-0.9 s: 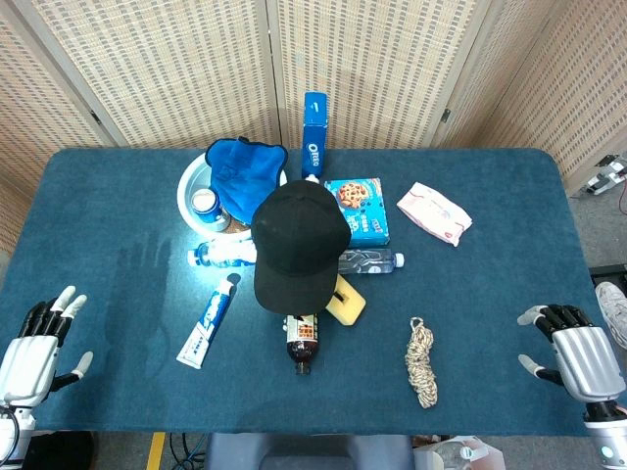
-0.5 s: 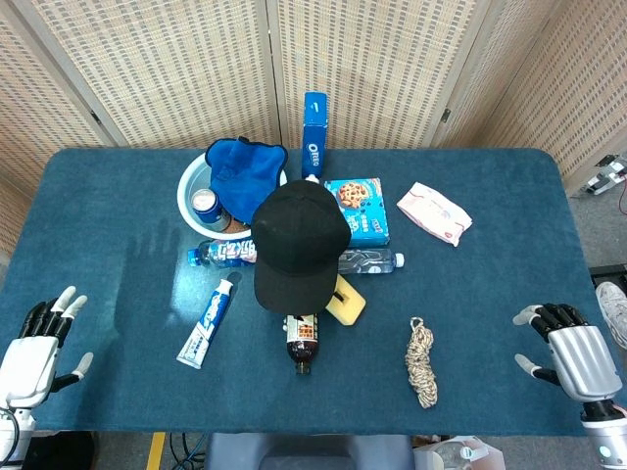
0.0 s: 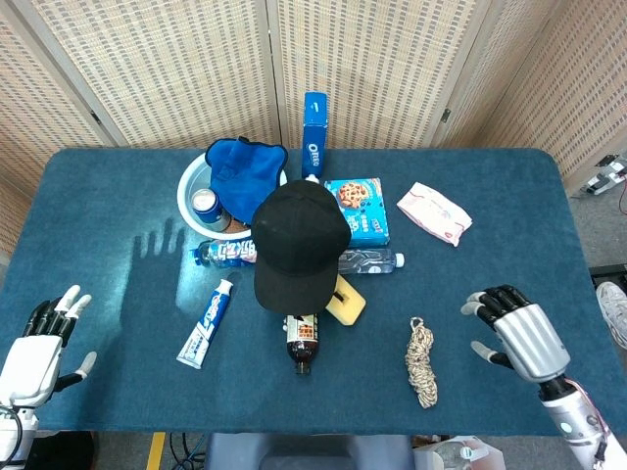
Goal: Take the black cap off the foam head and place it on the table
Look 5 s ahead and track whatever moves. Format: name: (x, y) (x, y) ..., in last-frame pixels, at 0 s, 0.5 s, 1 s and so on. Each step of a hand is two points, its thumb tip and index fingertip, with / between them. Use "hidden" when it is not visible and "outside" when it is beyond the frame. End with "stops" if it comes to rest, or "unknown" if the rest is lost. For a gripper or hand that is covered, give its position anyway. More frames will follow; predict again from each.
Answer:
black cap: (299, 247) (299, 247) (299, 247) (299, 247) (299, 246) (300, 241) (299, 234) (294, 221) (289, 198) (295, 172) (329, 139)
right hand: (473, 344)/(462, 310) (399, 329)/(382, 301) (354, 323)/(335, 298) (334, 316)/(314, 297) (319, 310)/(296, 294) (314, 304)/(292, 288) (309, 289)/(288, 273) (307, 262)/(286, 244) (315, 224)/(295, 206) (341, 184)/(327, 165) (397, 153)/(386, 125)

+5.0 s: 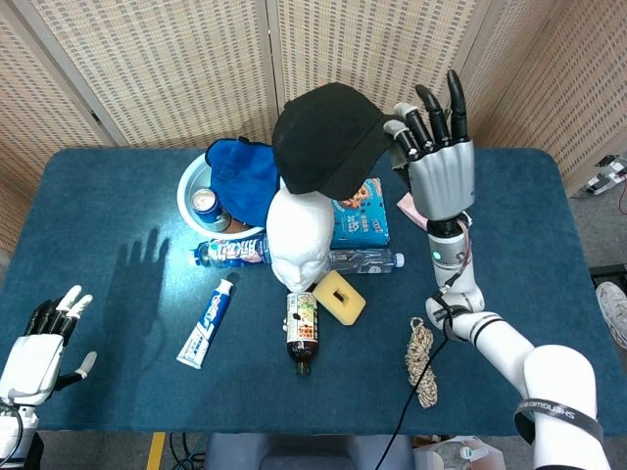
black cap: (329, 139) (384, 152) (409, 189) (429, 212) (435, 237) (448, 258) (459, 277) (452, 279) (443, 275) (457, 284) (461, 295)
right hand: (397, 153)/(386, 125) (436, 159)/(427, 132) (451, 186)/(444, 162) (461, 211)/(456, 189) (462, 251)/(457, 231) (483, 285)/(479, 265) (494, 327)/(489, 284) (474, 334)/(469, 278) (453, 332)/(451, 271) (470, 342)/(469, 277) (478, 356)/(474, 295)

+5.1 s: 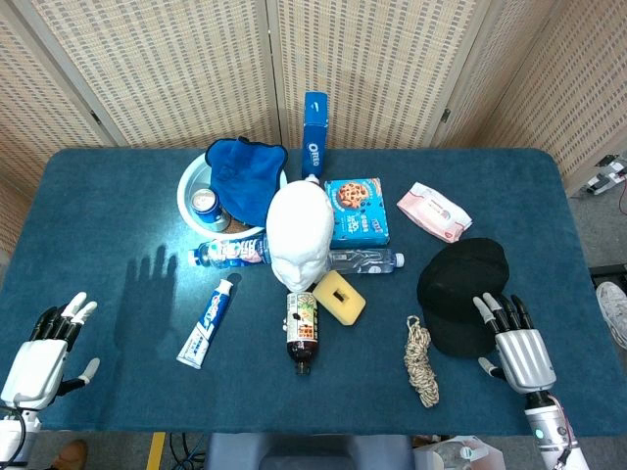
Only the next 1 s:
right hand: (480, 359)/(475, 299) (481, 361)/(478, 302) (499, 349)/(507, 288)

